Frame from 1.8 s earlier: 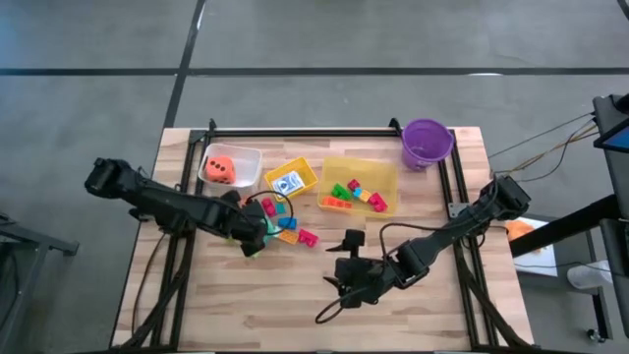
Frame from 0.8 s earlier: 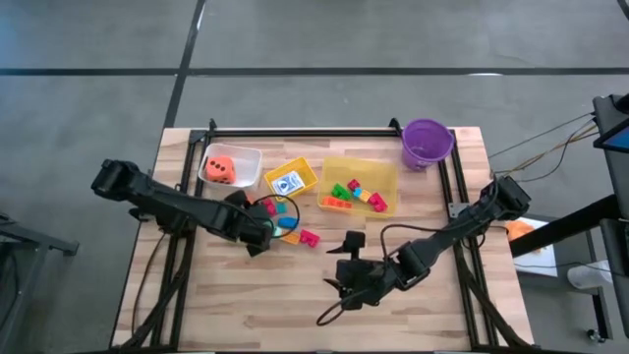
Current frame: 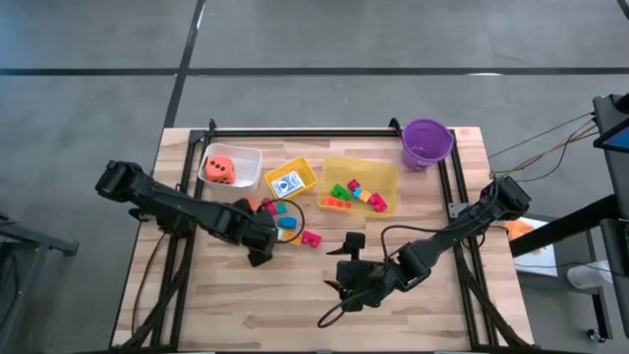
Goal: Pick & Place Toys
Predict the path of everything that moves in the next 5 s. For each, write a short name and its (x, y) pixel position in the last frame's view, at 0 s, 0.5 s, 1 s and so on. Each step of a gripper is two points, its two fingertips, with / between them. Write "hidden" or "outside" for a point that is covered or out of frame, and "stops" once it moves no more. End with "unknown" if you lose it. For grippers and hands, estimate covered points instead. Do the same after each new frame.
robot's left gripper: (258, 225)/(265, 240) (258, 223)/(265, 238) (259, 226)/(265, 246) (251, 217)/(261, 239) (254, 218)/(264, 239) (256, 217)/(267, 237) (256, 223)/(262, 236) (257, 223)/(262, 234) (258, 224)/(260, 230) (257, 223)/(258, 226) (257, 214)/(257, 214)

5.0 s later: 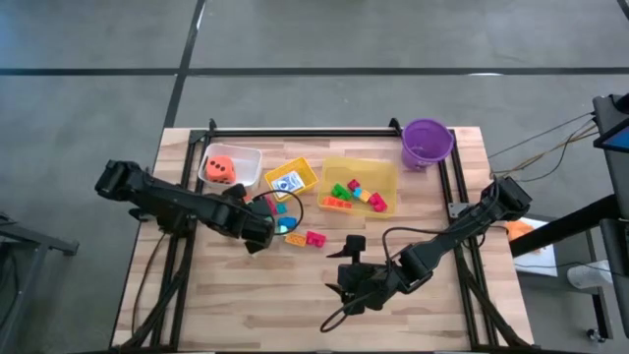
robot's left gripper: (257, 214)/(257, 214) (257, 227)/(258, 227) (258, 235)/(259, 240) (261, 223)/(263, 243) (261, 225)/(262, 247) (260, 225)/(263, 246) (263, 227)/(267, 248) (264, 233)/(266, 257) (263, 229)/(265, 252) (257, 221)/(260, 244) (258, 223)/(259, 246)

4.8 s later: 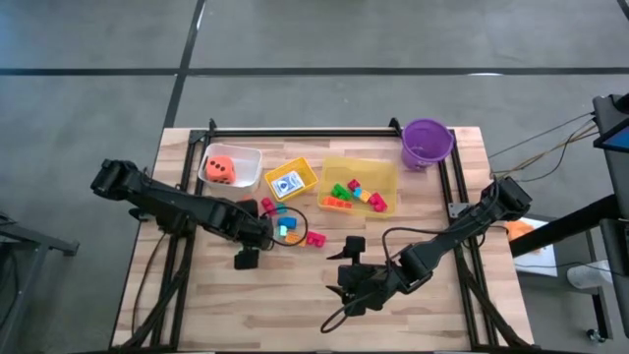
teal die: hidden hidden hidden (255, 226) (254, 225) (254, 224) (253, 223) (252, 222) (251, 218) (251, 216) (250, 212)
robot's left gripper: (258, 227)/(258, 251) (256, 223)/(256, 246) (256, 218)/(258, 240) (255, 217)/(257, 239) (255, 218)/(259, 239) (255, 222)/(258, 235) (255, 221)/(257, 234) (253, 221)/(254, 229) (252, 219)/(252, 219) stops

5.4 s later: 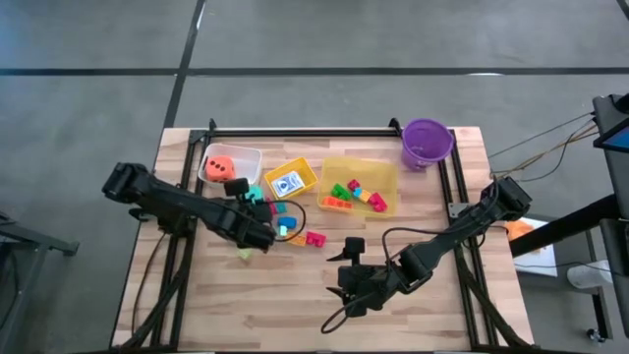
teal die: (250, 199) (241, 178) (243, 169) (246, 160) (248, 159) (245, 163) stops
robot's left gripper: (251, 205)/(251, 205) (241, 184)/(241, 184) (241, 169)/(241, 169) (243, 163)/(243, 163) (245, 166)/(245, 166) (240, 162)/(240, 162) (240, 164)/(240, 164) (237, 166)/(240, 173) (230, 197)/(236, 211) (228, 213)/(236, 226) (224, 224)/(224, 239)

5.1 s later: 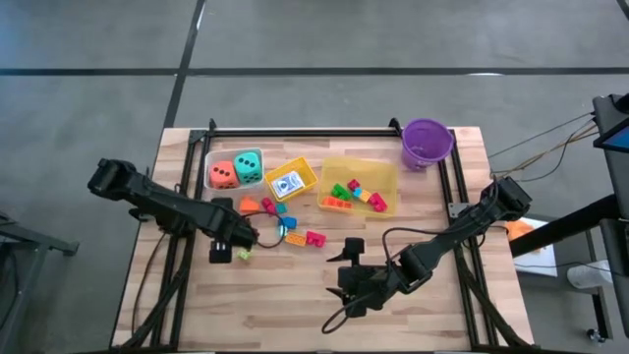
pale green block: (244, 253) (244, 253) (244, 253) (244, 253) (244, 253) hidden hidden hidden (279, 252) (283, 243) (287, 238)
robot's left gripper: (225, 224)/(225, 239) (229, 227)/(227, 242) (227, 227)/(227, 238) (227, 230)/(226, 240) (238, 240)/(236, 251) (247, 242)/(239, 266) (248, 245)/(242, 261) (250, 252)/(249, 260) (275, 254)/(274, 262) (289, 242)/(286, 251) (298, 240)/(295, 250)
robot's right gripper: (327, 287)/(327, 262) (326, 288)/(327, 262) (326, 288)/(326, 262) (327, 289)/(326, 264) (326, 290)/(326, 264) (327, 290)/(327, 264) (326, 290)/(326, 264) (325, 289)/(326, 263) (319, 291)/(317, 264) (303, 271)/(306, 248) (290, 259)/(294, 239)

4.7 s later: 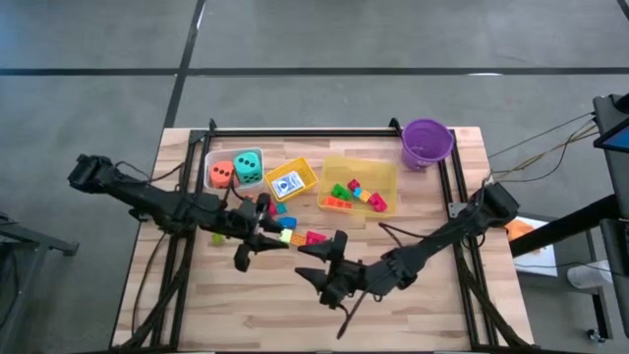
pale green block: (286, 236) (287, 241) (288, 245) (289, 249) (289, 247) (291, 243) (301, 227) (311, 214) hidden hidden hidden
robot's left gripper: (292, 235)/(289, 244) (298, 243)/(294, 252) (297, 244)/(293, 253) (297, 245)/(293, 254) (299, 239)/(293, 254) (298, 233)/(288, 259) (277, 221)/(276, 244) (271, 219)/(273, 242) stops
robot's right gripper: (295, 268)/(298, 248) (291, 258)/(295, 240) (290, 253)/(292, 238) (288, 253)/(289, 246) (289, 251)/(290, 243) (290, 249)/(292, 240) (301, 231)/(305, 222) (308, 218)/(314, 209) (330, 197)/(335, 189) (337, 194)/(339, 188) (339, 192)/(342, 183)

